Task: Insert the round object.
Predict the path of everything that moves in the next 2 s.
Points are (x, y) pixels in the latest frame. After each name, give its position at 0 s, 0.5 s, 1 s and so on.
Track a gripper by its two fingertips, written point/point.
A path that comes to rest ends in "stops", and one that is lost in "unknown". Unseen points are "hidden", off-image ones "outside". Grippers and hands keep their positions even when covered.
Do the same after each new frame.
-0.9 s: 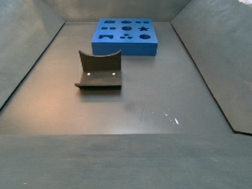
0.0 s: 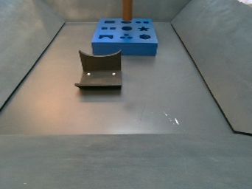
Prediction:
brown cylindrical peg: (127, 6) (127, 9) (127, 13) (127, 17) (127, 23)
robot gripper: outside outside outside (120, 11)/(133, 11) (120, 19)/(133, 19)

